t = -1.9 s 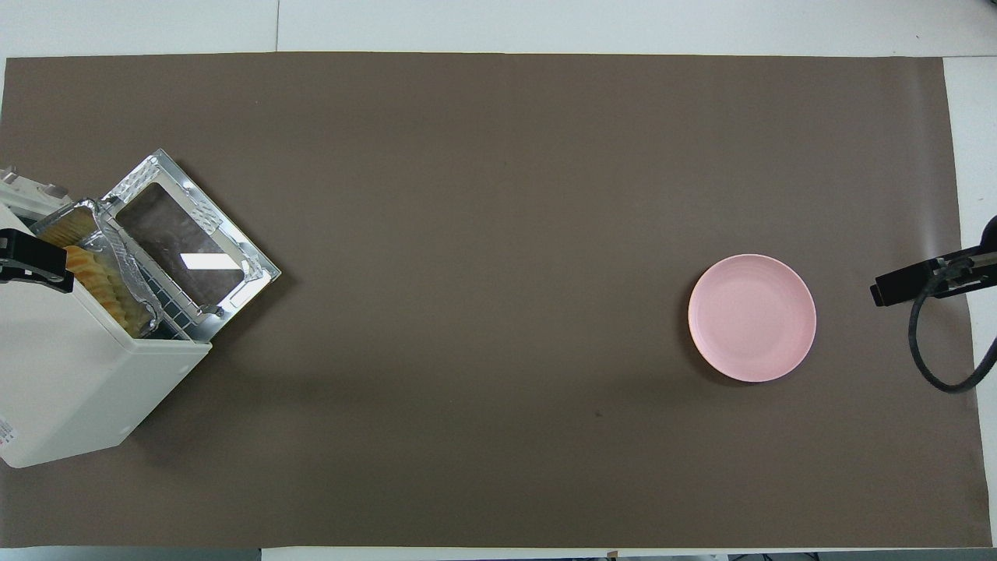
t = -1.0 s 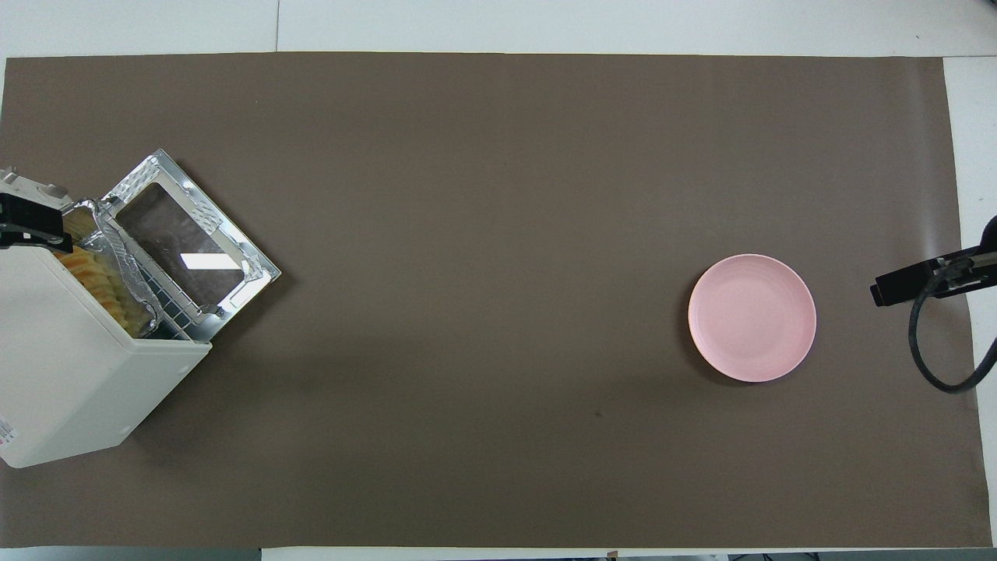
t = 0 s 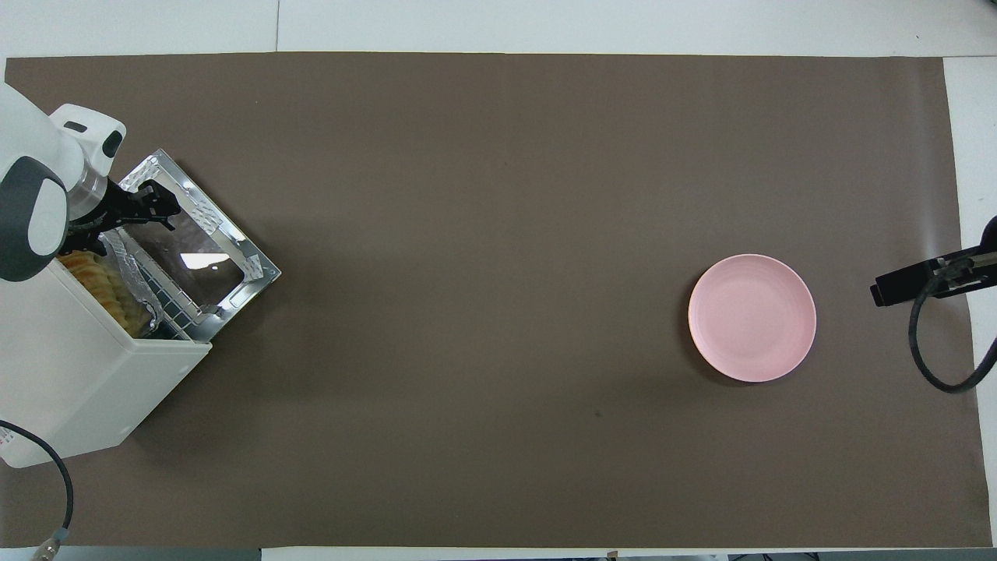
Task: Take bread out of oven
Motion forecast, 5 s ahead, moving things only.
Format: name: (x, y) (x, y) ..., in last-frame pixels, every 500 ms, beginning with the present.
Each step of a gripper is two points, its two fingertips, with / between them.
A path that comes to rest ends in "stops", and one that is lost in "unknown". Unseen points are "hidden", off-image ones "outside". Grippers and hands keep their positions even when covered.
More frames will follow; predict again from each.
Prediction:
aluminium foil tray: (97, 271) (97, 271) (102, 274) (110, 275) (268, 230) (388, 221) (431, 230) stops
golden ridged bread roll: (92, 280) (92, 281) (97, 284) (105, 286) (264, 236) (384, 225) (426, 237) stops
robot's left gripper: (164, 224)/(100, 249) (170, 236)/(111, 260) (137, 255)/(131, 257) (172, 226)/(171, 226) (328, 179)/(327, 179) (444, 191)/(443, 191) (476, 211)/(475, 211) (464, 189)/(432, 197) (234, 152)/(166, 177) (105, 212)/(30, 231) (65, 282)/outside
robot's right gripper: (967, 276)/(882, 294) (967, 276)/(882, 294) (966, 280)/(881, 298) (965, 281)/(881, 299) (965, 281)/(881, 299) (966, 281)/(882, 299) (969, 282)/(885, 299) (969, 284)/(884, 302) (885, 248)/(806, 275) (681, 227)/(617, 258) (563, 228)/(506, 256)

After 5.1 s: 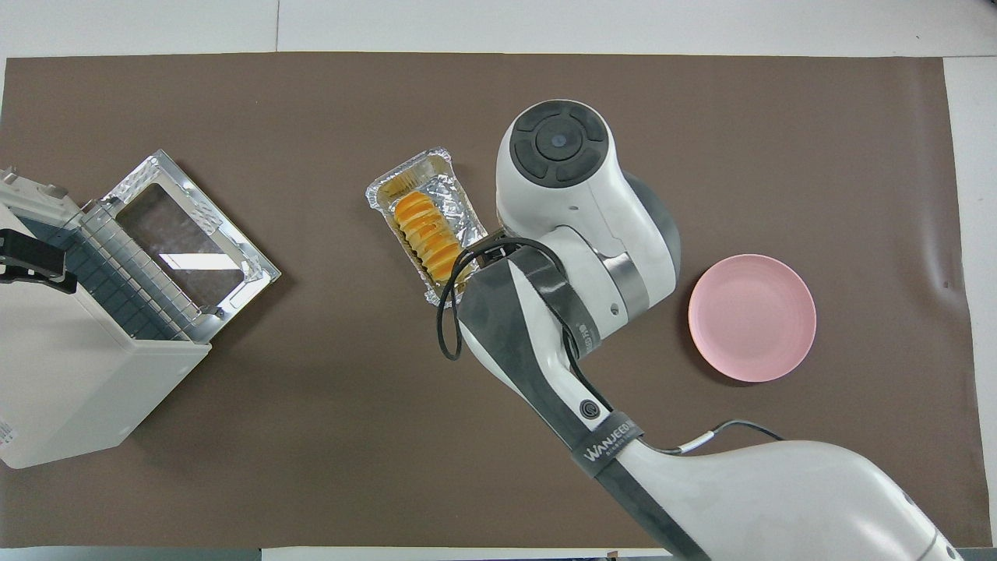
aluminium foil tray: (438, 228) (438, 228) (438, 228) (438, 228) (450, 228) (526, 178) (596, 151) (688, 135) (721, 130) stops
golden ridged bread roll: (430, 237) (430, 237) (430, 237) (430, 237) (443, 237) (517, 188) (584, 163) (671, 147) (702, 142) stops
robot's left gripper: (66, 283)/outside (76, 284)/outside (85, 283)/(6, 295) (120, 280)/(40, 286) stops
robot's right gripper: (555, 225)/(499, 253) (528, 201)/(475, 226) (515, 200)/(465, 225) (494, 218)/(463, 233) (483, 221)/(482, 222) (592, 164)/(591, 165) (751, 116)/(750, 116) (758, 132)/(757, 132) (789, 135)/(751, 143) (767, 121)/(710, 136) (755, 127)/(699, 139)

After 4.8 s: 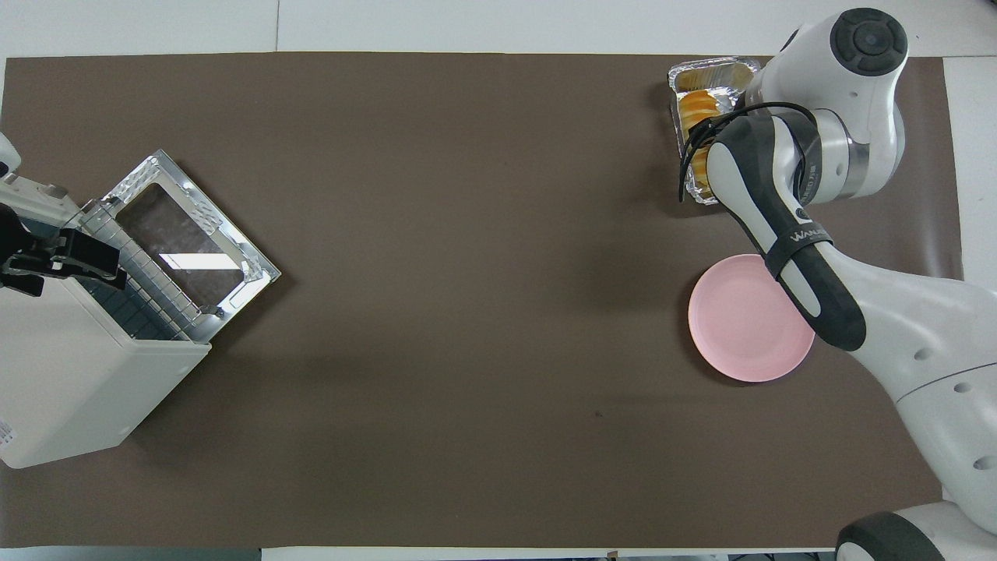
golden ridged bread roll: (703, 142) (703, 142) (707, 139) (722, 139) (751, 177) (774, 249) (755, 306) (746, 325) stops
robot's right gripper: (758, 126)/(703, 140) (746, 133)/(693, 144) (728, 138)/(709, 141) (726, 140)/(721, 141) (768, 161)/(762, 162) (782, 272)/(776, 273) (760, 331)/(755, 332) (768, 334)/(741, 336) (857, 283)/(785, 290) (926, 259)/(844, 277) (960, 244)/(878, 256)

